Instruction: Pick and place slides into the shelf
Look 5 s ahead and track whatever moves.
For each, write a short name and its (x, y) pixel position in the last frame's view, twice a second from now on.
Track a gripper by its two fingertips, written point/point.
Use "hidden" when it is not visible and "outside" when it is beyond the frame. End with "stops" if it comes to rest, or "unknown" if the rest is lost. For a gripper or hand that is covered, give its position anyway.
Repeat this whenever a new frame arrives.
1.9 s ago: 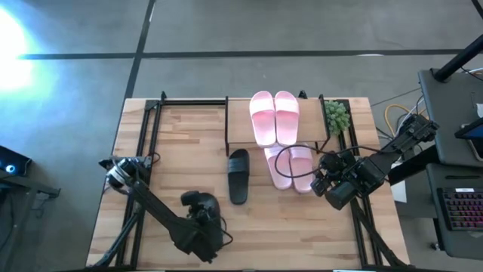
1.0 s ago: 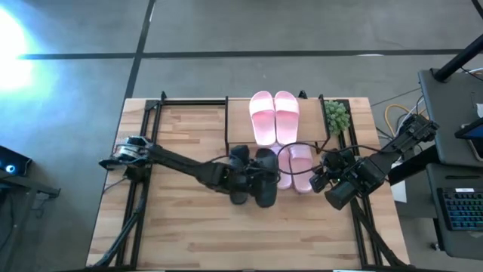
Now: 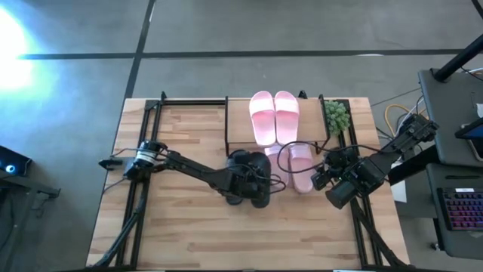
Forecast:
black slide sandal: (260, 180) (260, 174) (258, 171) (257, 167) (260, 169) (258, 169) (257, 172) (258, 171) stops
robot's left gripper: (258, 166)/(258, 166) (256, 159)/(256, 159) (253, 155)/(253, 155) (254, 153)/(254, 153) (258, 154)/(258, 154) (256, 156)/(256, 156) (257, 155)/(260, 162) (256, 161)/(260, 171) (227, 194)/(230, 199) (231, 214)/(231, 214) (234, 216)/(234, 216)

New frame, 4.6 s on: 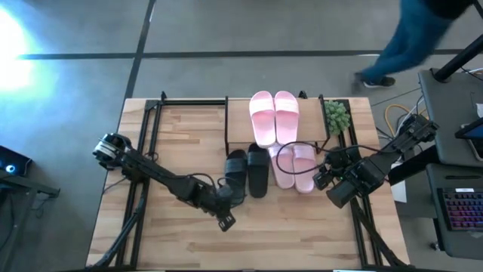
black slide sandal: (236, 178) (237, 172) (239, 167) (239, 165) (239, 165) (239, 165) (239, 165) (239, 165) (239, 163) (240, 160) (241, 154)
robot's left gripper: (232, 215)/(232, 215) (235, 213)/(235, 213) (240, 196)/(240, 196) (239, 192)/(239, 192) (239, 200)/(239, 200) (234, 203)/(234, 203) (233, 202)/(233, 203) (233, 202)/(233, 202) (233, 197)/(233, 197) (237, 183)/(237, 183) (244, 194)/(244, 194)
robot's right gripper: (318, 165)/(326, 160) (318, 165)/(326, 160) (318, 165)/(326, 160) (321, 177)/(328, 172) (313, 205)/(317, 204) (311, 201)/(311, 201) (307, 194)/(307, 194) (306, 185)/(306, 185) (303, 188)/(304, 188) (302, 188)/(302, 188) (300, 195)/(300, 195)

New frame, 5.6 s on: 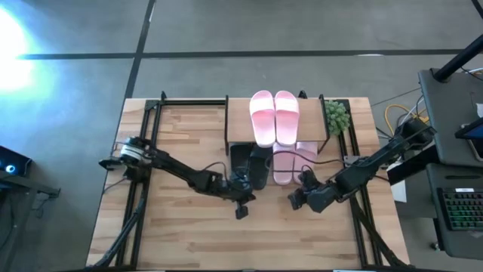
black slide sandal: (260, 164) (261, 161) (261, 153) stops
black slide sandal: (241, 152) (241, 152) (241, 152) (241, 152) (241, 152) (241, 152) (241, 151) (241, 150) (240, 144) stops
robot's left gripper: (257, 198)/(257, 198) (263, 182)/(263, 182) (267, 189)/(267, 189) (248, 201)/(248, 201) (249, 200)/(249, 200) (248, 199)/(248, 199) (246, 199)/(246, 199) (246, 183)/(246, 183) (247, 166)/(247, 166) (248, 197)/(248, 197) (228, 188)/(228, 188)
robot's right gripper: (288, 197)/(288, 197) (288, 197)/(288, 197) (287, 198)/(287, 198) (282, 188)/(282, 188) (281, 182)/(281, 182) (301, 186)/(301, 186) (305, 179)/(305, 179) (295, 189)/(295, 189) (295, 188)/(296, 188) (286, 194)/(286, 194) (263, 190)/(263, 190)

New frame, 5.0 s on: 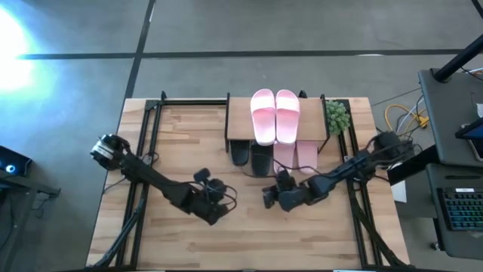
pink slide sandal: (284, 152) (284, 151) (284, 150) (284, 145) (284, 141) stops
pink slide sandal: (306, 150) (306, 150) (306, 150) (306, 150) (306, 150) (306, 150) (306, 148) (306, 142) stops
robot's left gripper: (228, 188)/(228, 188) (222, 186)/(222, 186) (222, 186)/(222, 186) (221, 186)/(221, 186) (220, 186)/(220, 186) (221, 187)/(221, 187) (223, 187)/(223, 187) (223, 188)/(223, 188) (232, 188)/(232, 188) (244, 173)/(244, 173) (241, 161)/(241, 161)
robot's right gripper: (263, 190)/(263, 190) (258, 175)/(258, 175) (252, 175)/(252, 175) (277, 178)/(277, 178) (277, 166)/(277, 166) (302, 181)/(303, 181) (312, 177)/(312, 177) (310, 166)/(310, 166) (292, 182)/(292, 182) (280, 186)/(280, 186) (279, 187)/(279, 187)

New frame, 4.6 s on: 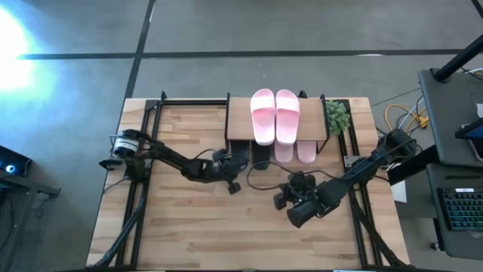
robot's left gripper: (243, 170)/(243, 170) (243, 166)/(243, 166) (229, 189)/(229, 189) (226, 188)/(226, 188) (226, 187)/(226, 187) (234, 194)/(234, 194) (240, 163)/(240, 163) (216, 140)/(216, 140) (196, 146)/(196, 146) (191, 155)/(191, 155) (187, 163)/(187, 163)
robot's right gripper: (280, 185)/(280, 185) (278, 187)/(278, 187) (259, 180)/(259, 180) (254, 172)/(255, 172) (256, 163)/(256, 163) (253, 186)/(253, 186) (288, 175)/(288, 175) (310, 166)/(310, 166) (315, 158)/(315, 158) (313, 167)/(313, 167) (317, 168)/(317, 167)

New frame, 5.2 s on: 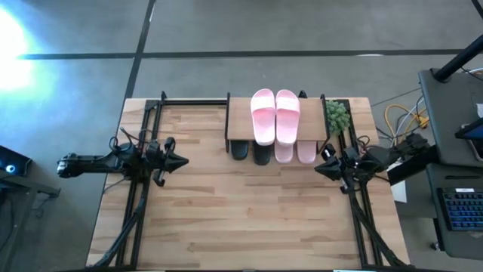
robot's right gripper: (316, 169)/(315, 169) (314, 170)/(314, 170) (312, 153)/(312, 153) (311, 148)/(311, 148) (314, 169)/(314, 169) (308, 168)/(308, 168) stops

